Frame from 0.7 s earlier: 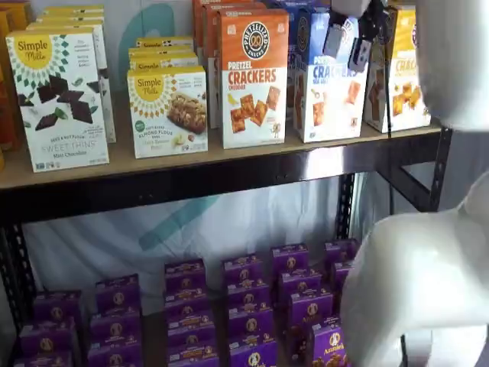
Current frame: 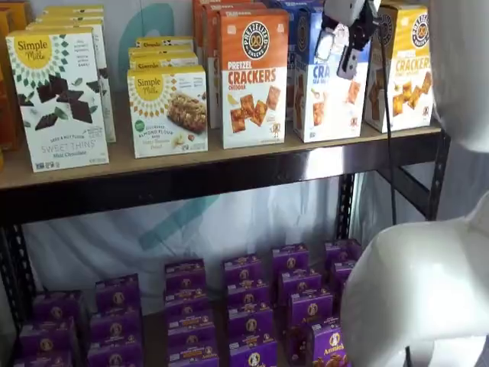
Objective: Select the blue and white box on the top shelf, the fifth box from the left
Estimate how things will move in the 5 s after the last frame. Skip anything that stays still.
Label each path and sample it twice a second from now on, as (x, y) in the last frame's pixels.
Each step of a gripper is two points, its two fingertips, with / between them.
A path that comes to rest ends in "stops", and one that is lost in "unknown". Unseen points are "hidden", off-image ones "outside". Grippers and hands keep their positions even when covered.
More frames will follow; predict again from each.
robot gripper: (345, 77)/(322, 59) (334, 54)/(313, 36) (322, 31)/(304, 14) (321, 27)/(306, 10) (323, 29)/(309, 12) (327, 32)/(314, 15) (332, 36)/(321, 19) (337, 40)/(325, 24) (337, 44)/(327, 31) (338, 45)/(329, 33) (338, 47)/(330, 35)

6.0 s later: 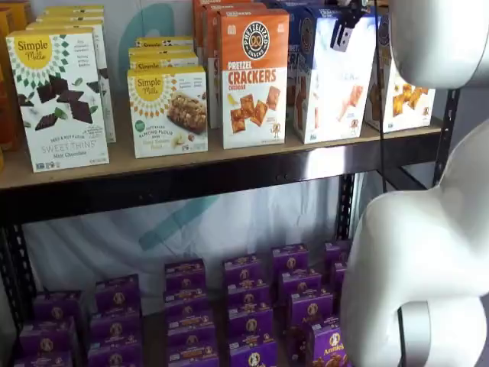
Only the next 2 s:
blue and white pretzel crackers box: (334, 76) (334, 76) (336, 77) (344, 85) (354, 99)
robot gripper: (338, 50)/(332, 37) (338, 51)/(332, 37) (340, 51)/(333, 38) (349, 58)/(341, 44) (359, 70)/(349, 56)

